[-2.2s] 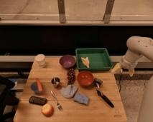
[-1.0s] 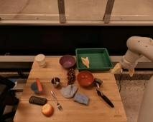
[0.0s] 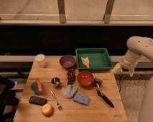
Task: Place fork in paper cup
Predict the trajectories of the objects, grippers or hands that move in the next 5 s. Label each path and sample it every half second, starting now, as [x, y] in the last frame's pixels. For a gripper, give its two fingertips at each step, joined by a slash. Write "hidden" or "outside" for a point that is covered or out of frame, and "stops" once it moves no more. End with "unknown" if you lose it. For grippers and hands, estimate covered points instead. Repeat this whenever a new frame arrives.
robot's right gripper: [111, 74]/[128, 76] [108, 71]/[123, 72] [92, 70]/[106, 66] [76, 76]/[89, 67] [75, 77]/[88, 68] [68, 79]/[81, 68] [52, 84]/[64, 72] [48, 88]/[59, 74] [48, 91]/[59, 77] [48, 97]/[59, 83] [51, 101]/[63, 88]

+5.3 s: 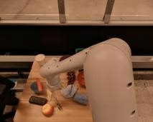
metal fork: [57, 101] [57, 101] [57, 101] [57, 101] [57, 101] [57, 101] [57, 101] [57, 101] [57, 101] [54, 103] [53, 102]
red-yellow apple: [48, 110] [48, 110] [48, 110] [47, 112] [45, 114] [44, 117] stops
robot's right gripper: [51, 102]/[64, 90] [52, 102]/[65, 91] [51, 102]/[64, 92] [51, 105]/[64, 94] [50, 108]/[64, 97] [48, 111]/[63, 99] [47, 110]/[61, 99] [47, 110]/[60, 99] [52, 107]/[57, 102] [53, 105]/[54, 104] [53, 104]/[54, 104]

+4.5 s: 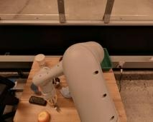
metal fork: [54, 103] [53, 102] [54, 93] [54, 77] [55, 62] [54, 56] [54, 56] [53, 56] [49, 53] [40, 51] [39, 51]
robot's right gripper: [53, 105]/[54, 104] [53, 104]/[54, 104] [54, 96]/[55, 96] [55, 81]/[55, 80] [56, 66]/[56, 65] [54, 59]/[55, 59] [54, 60]/[54, 59] [54, 60]/[54, 59] [48, 57]/[49, 56] [40, 54]/[41, 53] [38, 54]/[39, 54]

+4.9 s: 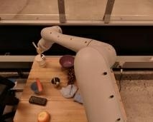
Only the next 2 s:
metal fork: [39, 51] [37, 51] [35, 50] stops
robot's right gripper: [39, 54]/[39, 54] [37, 54]/[38, 53] [35, 52]/[35, 52] [32, 52]/[33, 52] [33, 52]/[34, 51]

